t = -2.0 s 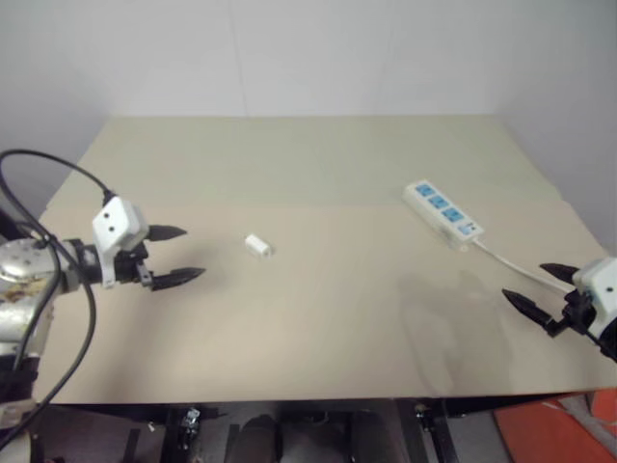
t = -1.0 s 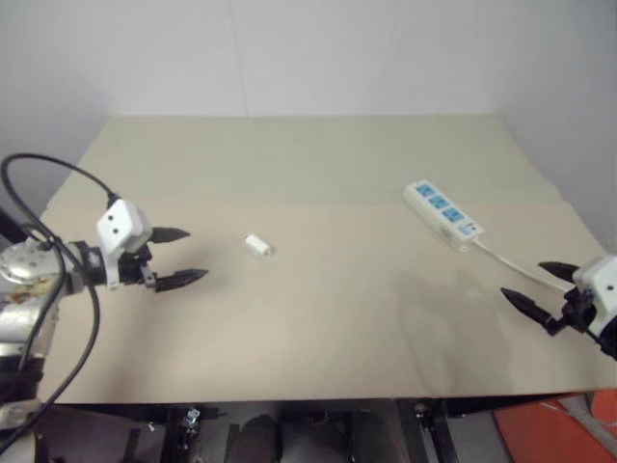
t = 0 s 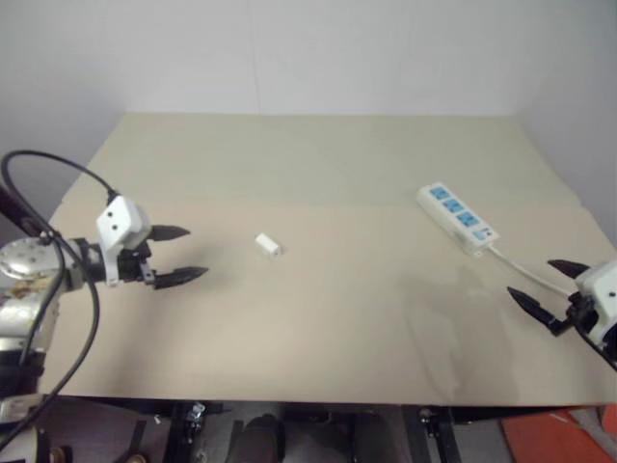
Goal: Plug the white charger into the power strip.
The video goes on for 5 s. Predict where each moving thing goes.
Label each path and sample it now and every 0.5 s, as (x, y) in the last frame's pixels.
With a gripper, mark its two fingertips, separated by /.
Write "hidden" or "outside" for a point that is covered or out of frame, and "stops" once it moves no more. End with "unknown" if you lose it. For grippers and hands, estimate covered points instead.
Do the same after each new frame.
white power strip with blue sockets: (457, 218) (455, 217) (453, 215) (443, 224) (423, 252) (416, 263) (417, 265) (415, 263) (410, 259) (381, 279) (324, 306)
left gripper: (191, 231)/(209, 269) (191, 231)/(209, 269) (220, 215)/(233, 258) (241, 213)/(252, 259) (248, 216)/(256, 261) (253, 216)/(260, 261) (250, 218)/(257, 262) (247, 220)/(255, 263) (241, 223)/(249, 265) (252, 177)/(263, 227) (265, 206)/(256, 247)
right gripper: (547, 261)/(507, 287) (559, 253)/(516, 272) (513, 246)/(480, 258) (483, 257)/(465, 264) (465, 288)/(456, 293) (463, 288)/(446, 302) (471, 293)/(442, 311) (457, 279)/(422, 295) (447, 272)/(416, 286) (421, 282)/(400, 309) (364, 291)/(357, 326)

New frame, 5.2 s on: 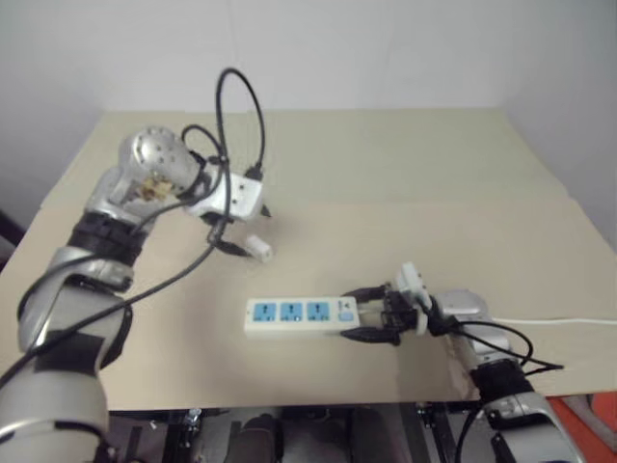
white charger: (258, 248) (261, 248) (264, 247) (265, 247) (266, 248) (267, 248) (284, 239) (304, 202) (310, 218) (311, 261) (314, 299)
left gripper: (271, 217)/(253, 256) (277, 231)/(251, 260) (282, 240)/(251, 261) (281, 245)/(254, 264) (276, 250)/(258, 267) (273, 250)/(257, 267) (293, 238)/(281, 253) (314, 197)/(311, 213) (319, 208)/(321, 225) (319, 247)/(323, 264) (321, 283)/(326, 298)

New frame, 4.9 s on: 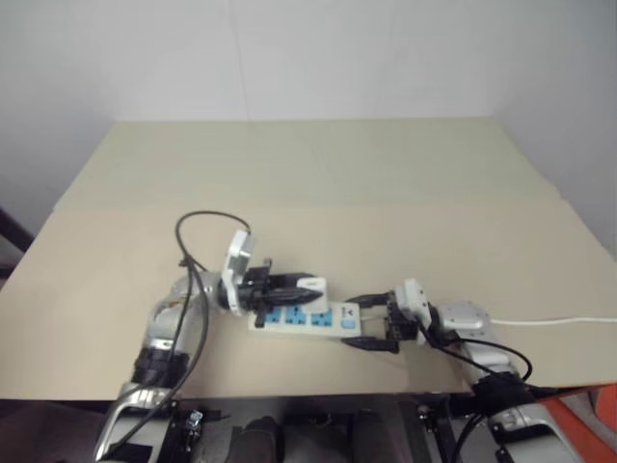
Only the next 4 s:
white charger: (312, 295) (320, 308) (321, 308) (320, 312) (319, 313) (317, 315) (317, 315) (319, 316) (326, 318)
left gripper: (319, 279)/(324, 294) (326, 293)/(331, 309) (327, 292)/(331, 309) (327, 297)/(330, 313) (326, 299)/(329, 316) (323, 301)/(326, 319) (319, 299)/(318, 327) (297, 294)/(293, 335) (237, 276)/(237, 317)
right gripper: (344, 302)/(340, 340) (344, 302)/(340, 340) (342, 302)/(339, 340) (342, 302)/(338, 340) (341, 304)/(337, 341) (339, 305)/(335, 342) (339, 305)/(335, 342) (346, 304)/(342, 343) (379, 302)/(378, 344)

